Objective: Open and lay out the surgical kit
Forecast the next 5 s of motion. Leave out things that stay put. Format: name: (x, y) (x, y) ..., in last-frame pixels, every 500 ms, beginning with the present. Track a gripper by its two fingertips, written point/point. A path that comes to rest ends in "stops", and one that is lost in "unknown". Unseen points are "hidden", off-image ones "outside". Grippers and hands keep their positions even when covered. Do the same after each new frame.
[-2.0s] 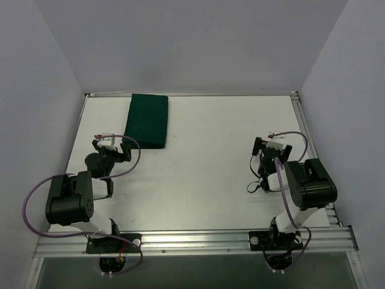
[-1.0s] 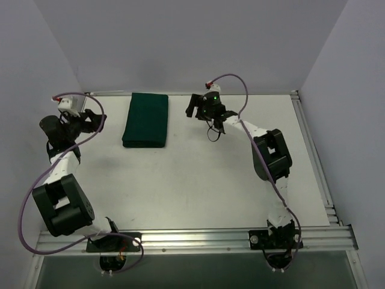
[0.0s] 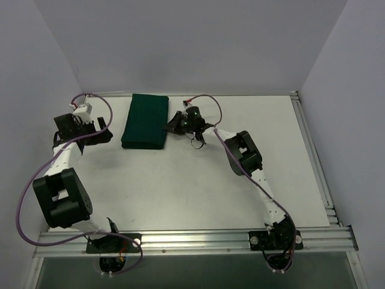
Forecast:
dark green surgical drape: (146, 122) (164, 135) (174, 143) (176, 145) (175, 147) (172, 155) stops
robot's left gripper: (94, 137)/(112, 135) (100, 138)/(118, 137) (117, 139)/(133, 141) (148, 145)/(161, 149) (156, 153)/(158, 153) (150, 163)/(157, 165) (148, 130)/(158, 134) (153, 124)/(161, 126) (155, 124)/(160, 125) (162, 122)/(162, 122) (171, 121)/(171, 121)
robot's right gripper: (163, 130)/(163, 130) (182, 143)/(182, 143) (194, 154)/(194, 154) (195, 153)/(198, 153) (194, 154)/(194, 154) (193, 161)/(195, 161) (195, 151)/(202, 151) (196, 151)/(202, 151) (197, 151)/(203, 152) (188, 146)/(197, 146) (172, 121)/(182, 121)

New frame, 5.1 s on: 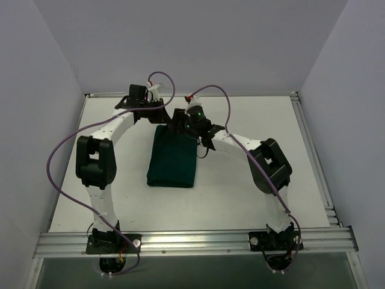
dark green surgical drape: (173, 155) (173, 155) (173, 155) (173, 155) (176, 154) (185, 156) (196, 161) (196, 161) (199, 157) (201, 155) (202, 155)
robot's left gripper: (172, 121)/(172, 121) (174, 120)/(175, 120) (175, 121)/(175, 121) (173, 121)/(178, 121) (164, 116)/(176, 117) (155, 127)/(168, 129) (157, 133)/(169, 136) (156, 135)/(169, 139) (158, 143)/(170, 147) (160, 140)/(172, 145) (194, 152)/(203, 169)
robot's right gripper: (169, 125)/(178, 124) (167, 127)/(176, 127) (167, 127)/(175, 128) (174, 129)/(174, 129) (189, 128)/(189, 128) (216, 132)/(216, 132) (246, 145)/(251, 147) (236, 143)/(241, 145) (236, 143)/(240, 145) (240, 131)/(240, 131) (242, 133)/(242, 133)

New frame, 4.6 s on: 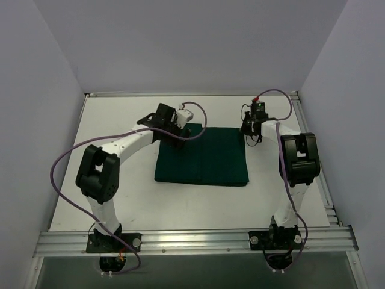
dark green surgical drape: (202, 155) (202, 155) (202, 155) (202, 155) (202, 155) (202, 155) (202, 155) (202, 155) (199, 155) (187, 154) (178, 154)
robot's left gripper: (170, 138)/(183, 148) (193, 154)/(201, 171) (195, 158)/(203, 175) (199, 164)/(201, 168) (196, 160)/(199, 166) (195, 161)/(200, 168) (194, 160)/(199, 168) (195, 163)/(196, 164) (179, 147)/(179, 147) (122, 144)/(122, 144) (112, 158)/(113, 158)
robot's right gripper: (240, 132)/(240, 132) (242, 132)/(242, 132) (242, 136)/(242, 136) (242, 138)/(242, 138) (242, 135)/(242, 135) (238, 136)/(240, 137) (237, 140)/(240, 141) stops

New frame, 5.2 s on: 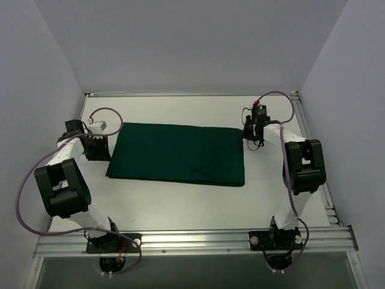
robot's left gripper: (104, 160)/(111, 160) (103, 160)/(114, 161) (113, 166)/(121, 166) (109, 168)/(120, 170) (120, 178)/(127, 187) (119, 179)/(123, 186) (119, 181)/(121, 184) (119, 181)/(120, 182) (118, 178)/(118, 178) (117, 170)/(117, 170) (111, 138)/(111, 138)
robot's right gripper: (243, 137)/(245, 137) (241, 134)/(242, 135) (235, 130)/(235, 130) (240, 132)/(245, 134) (243, 154)/(249, 156) (241, 167)/(247, 170) (243, 167)/(247, 169) (244, 171)/(245, 171) (246, 169)/(246, 169) (246, 156)/(246, 156) (242, 116)/(242, 116)

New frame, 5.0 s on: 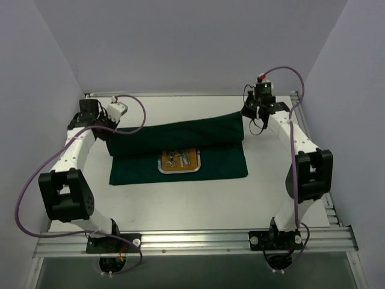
dark green surgical drape: (179, 151) (178, 133) (179, 130) (180, 129) (179, 132) (179, 132) (179, 132) (179, 132) (179, 136) (180, 144) (180, 151)
metal tray of surgical instruments: (179, 149) (179, 149) (179, 149) (179, 149) (179, 149) (179, 149) (179, 149) (179, 149) (179, 154) (180, 163) (180, 170)
robot's left gripper: (111, 135)/(111, 135) (111, 99)/(111, 99) (117, 85)/(117, 85) (122, 83)/(122, 83) (114, 89)/(131, 94) (98, 119)/(117, 122) (105, 168)/(122, 169) (115, 168)/(125, 169) (124, 169)/(124, 169) (118, 179)/(118, 179) (115, 187)/(115, 187)
robot's right gripper: (241, 112)/(241, 112) (232, 77)/(232, 77) (233, 74)/(233, 74) (235, 75)/(235, 75) (234, 83)/(247, 92) (245, 134)/(256, 138) (239, 158)/(250, 161) (239, 161)/(241, 162) (239, 165)/(239, 165) (243, 171)/(243, 171) (246, 180)/(246, 180)

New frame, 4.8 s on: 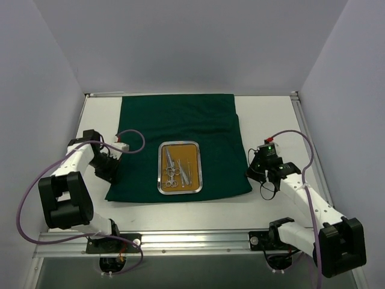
robot's left gripper: (115, 184)/(115, 184) (114, 189)/(115, 190) (99, 148)/(109, 153) (114, 118)/(129, 120) (125, 119)/(129, 119) (126, 117)/(126, 117) (122, 114)/(129, 114) (118, 112)/(126, 113) (124, 153)/(133, 155) (123, 166)/(131, 168) (120, 175)/(128, 178)
robot's right gripper: (245, 174)/(245, 174) (247, 181)/(248, 182) (241, 133)/(248, 136) (231, 107)/(238, 110) (229, 104)/(230, 104) (232, 100)/(232, 100) (233, 96)/(239, 100) (223, 105)/(223, 105) (225, 140)/(225, 140) (232, 153)/(232, 153) (241, 166)/(241, 166)

